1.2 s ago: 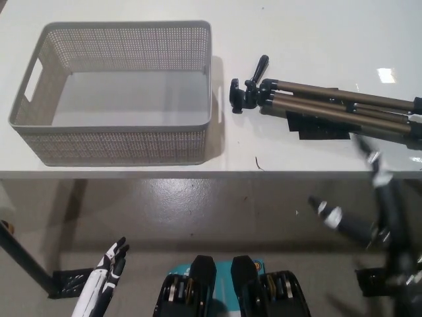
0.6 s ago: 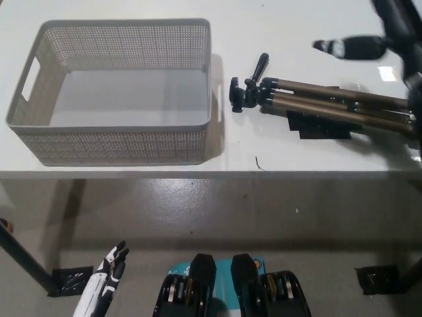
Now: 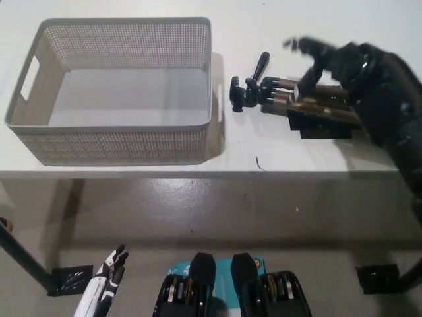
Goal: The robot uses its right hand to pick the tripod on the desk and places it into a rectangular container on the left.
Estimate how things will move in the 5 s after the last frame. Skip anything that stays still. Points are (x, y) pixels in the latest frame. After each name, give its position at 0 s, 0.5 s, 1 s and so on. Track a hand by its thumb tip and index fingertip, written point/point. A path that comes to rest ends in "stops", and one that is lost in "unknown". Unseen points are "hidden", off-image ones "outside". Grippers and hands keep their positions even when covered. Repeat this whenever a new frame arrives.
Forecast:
bronze and black tripod: (342, 108) (342, 112) (346, 115) (355, 117) (368, 109) (364, 70) (337, 21) (208, 29) (141, 70) (152, 97) (152, 98)
left robot hand: (123, 267)/(124, 245) (118, 276)/(120, 252) (118, 277)/(121, 252) (118, 282)/(121, 257) (118, 287)/(120, 262) (118, 288)/(120, 263) (118, 289)/(120, 264) (121, 291)/(123, 266) (126, 293)/(128, 267) (130, 294)/(132, 268) (132, 295)/(134, 269)
right robot hand: (295, 99)/(284, 44) (298, 135)/(289, 85) (300, 135)/(297, 89) (301, 126)/(310, 88) (315, 112)/(323, 67) (297, 54)/(312, 21) outside (38, 50)/(26, 17) (61, 81)/(36, 39) (99, 109)/(62, 51) (124, 64)/(112, 16)

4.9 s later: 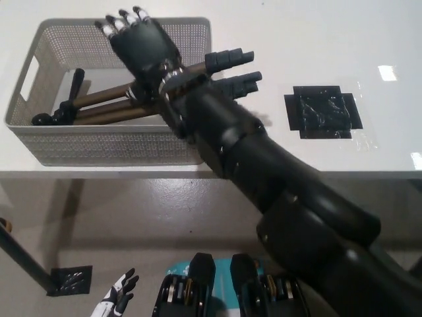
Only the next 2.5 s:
right robot hand: (129, 92)/(96, 24) (131, 0)/(167, 0) (258, 21)/(304, 11) (356, 163)/(407, 95) (306, 267)/(344, 195) (279, 306)/(310, 242)

